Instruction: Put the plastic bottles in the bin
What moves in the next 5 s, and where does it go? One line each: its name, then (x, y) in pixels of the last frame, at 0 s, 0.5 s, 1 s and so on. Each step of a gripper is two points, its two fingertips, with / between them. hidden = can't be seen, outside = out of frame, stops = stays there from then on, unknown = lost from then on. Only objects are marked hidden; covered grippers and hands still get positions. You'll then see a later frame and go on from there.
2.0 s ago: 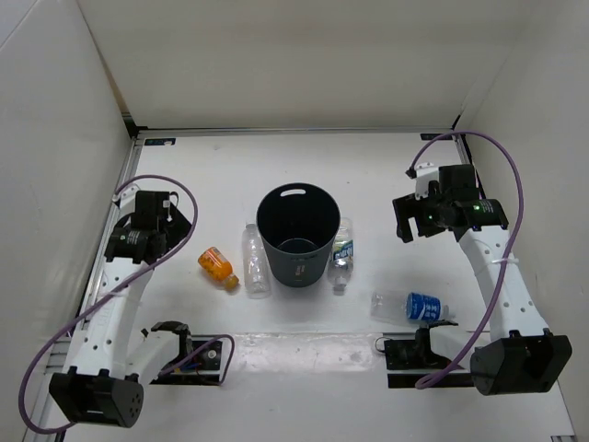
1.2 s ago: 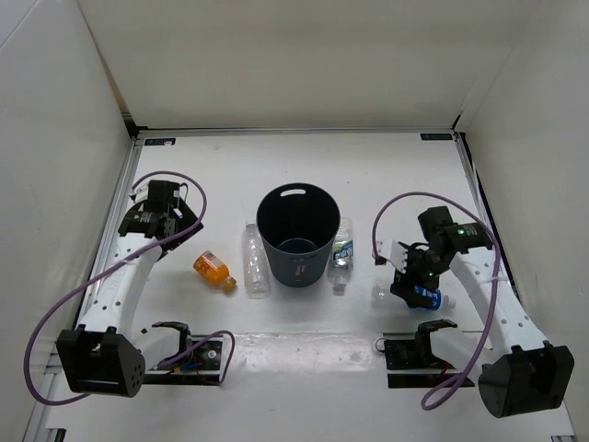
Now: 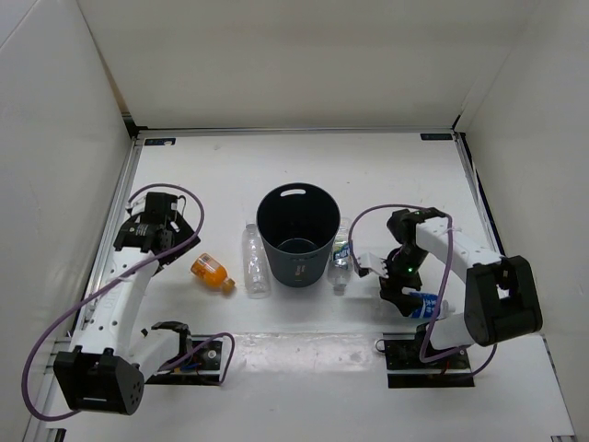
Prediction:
clear bottle with blue label: (414, 303) (415, 298) (415, 289) (413, 225) (407, 167) (350, 175) (316, 188) (307, 232) (294, 238) (289, 242) (288, 238)
robot's left gripper: (162, 265)/(190, 245) (158, 273)/(186, 253) (156, 282)/(184, 260) (160, 270)/(187, 249) (165, 252)/(192, 233) (166, 248)/(193, 229) (167, 248)/(194, 229) (171, 250)/(196, 229) (174, 251)/(199, 230) (177, 253)/(202, 233) (177, 263)/(202, 242)
robot's right gripper: (404, 315)/(399, 292) (400, 311)/(398, 294) (398, 298)/(400, 283) (412, 200)/(425, 191) (390, 157)/(409, 145) (335, 171)/(342, 154) (301, 186)/(307, 168) (314, 175)/(328, 153) (386, 167)/(409, 171) (355, 223)/(375, 222) (336, 235)/(356, 232)

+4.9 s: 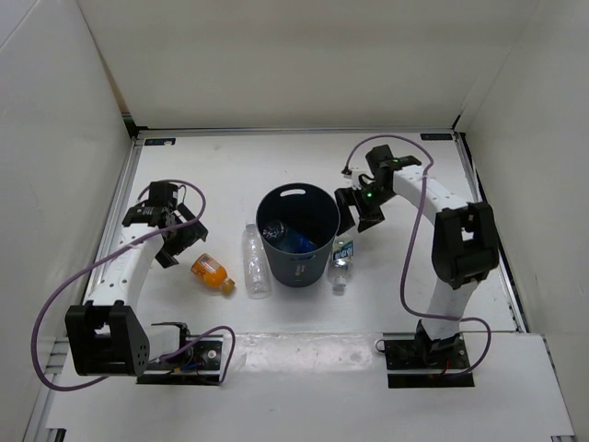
clear bottle with white and green label: (341, 255) (341, 254) (348, 247) (364, 228) (388, 178) (343, 149) (326, 164) (330, 161) (333, 162) (335, 166) (336, 171)
robot's left gripper: (177, 261)/(202, 240) (177, 264)/(202, 243) (178, 264)/(203, 243) (180, 263)/(205, 242) (181, 260)/(205, 239) (181, 257)/(205, 237) (185, 261)/(211, 241) (183, 270)/(210, 249) stops
robot's right gripper: (338, 234)/(358, 231) (335, 243)/(356, 241) (340, 245)/(355, 244) (355, 232)/(371, 232) (390, 167)/(406, 166) (331, 167)/(343, 148) (322, 175)/(331, 158) (330, 163)/(339, 149) (329, 171)/(336, 157) (333, 174)/(339, 159) (334, 179)/(339, 163)

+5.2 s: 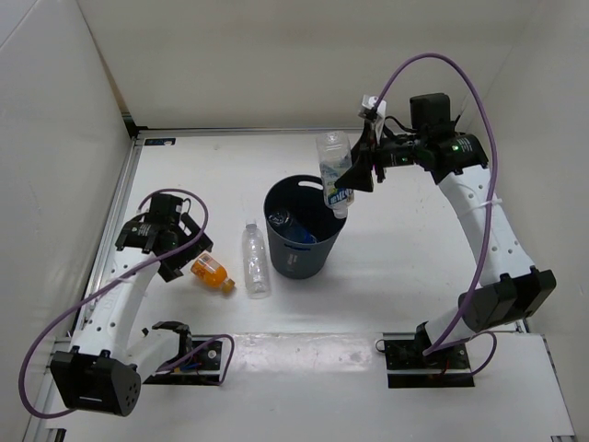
clear bottle with white and green label: (336, 173) (337, 180) (335, 189) (325, 212) (318, 230) stops
small orange bottle: (213, 274) (213, 274) (212, 273) (212, 272) (214, 269) (223, 265) (219, 245) (222, 171) (262, 145) (298, 163) (310, 195)
robot's left gripper: (182, 272)/(208, 250) (185, 270)/(211, 248) (189, 271)/(215, 250) (194, 265)/(219, 245) (204, 262)/(228, 243) (207, 274)/(232, 255) (209, 252)/(229, 239) (175, 152)/(199, 136) (260, 115)/(288, 114) (294, 142)/(321, 145) (285, 146)/(319, 153)
robot's right gripper: (335, 182)/(339, 165) (336, 196)/(338, 176) (338, 196)/(341, 172) (330, 179)/(340, 150) (360, 147)/(380, 123) (361, 158)/(380, 134) (366, 161)/(385, 138) (370, 159)/(391, 138) (370, 156)/(391, 137) (375, 157)/(396, 139) (373, 160)/(394, 143)

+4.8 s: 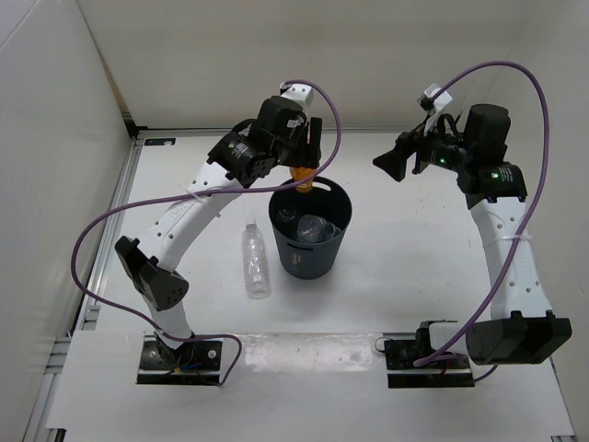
small orange bottle: (302, 172) (315, 209) stops
clear unlabeled bottle: (255, 261) (255, 261) (255, 261) (255, 261) (256, 261) (256, 264) (252, 231) (240, 150) (292, 126) (337, 154) (335, 173)
robot's left gripper: (293, 150)/(320, 154) (271, 136)/(306, 143) (175, 155)/(208, 144) (224, 212)/(251, 203) (237, 229)/(264, 222) (247, 247)/(273, 240) (244, 246)/(265, 241) (198, 124)/(223, 114) (286, 93)/(313, 94) (332, 124)/(357, 129) (335, 152)/(357, 159)
robot's right gripper: (374, 159)/(395, 141) (374, 160)/(395, 143) (377, 158)/(398, 142) (381, 162)/(402, 146) (384, 162)/(405, 146) (382, 164)/(403, 148) (382, 167)/(402, 150) (376, 169)/(395, 152) stops

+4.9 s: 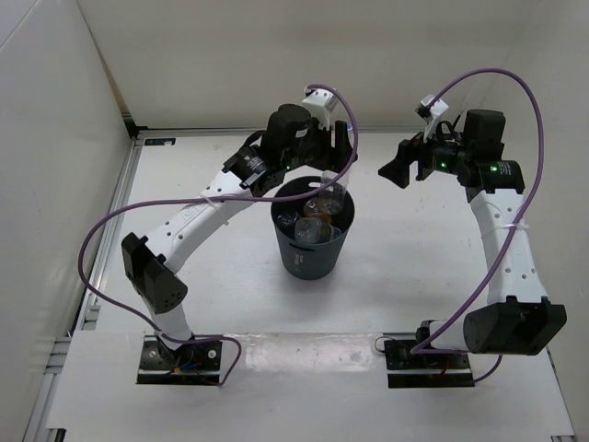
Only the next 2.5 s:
clear unlabeled bottle: (337, 171) (323, 181) (307, 197) (303, 204) stops
robot's left gripper: (334, 149)/(357, 156) (325, 140)/(355, 151) (221, 109)/(259, 112) (208, 153)/(244, 153) (166, 194)/(197, 177) (152, 218)/(180, 196)
robot's right gripper: (379, 170)/(399, 154) (380, 170)/(401, 155) (371, 172)/(393, 160) (372, 172)/(395, 161) (384, 163)/(411, 158) (378, 159)/(405, 154)

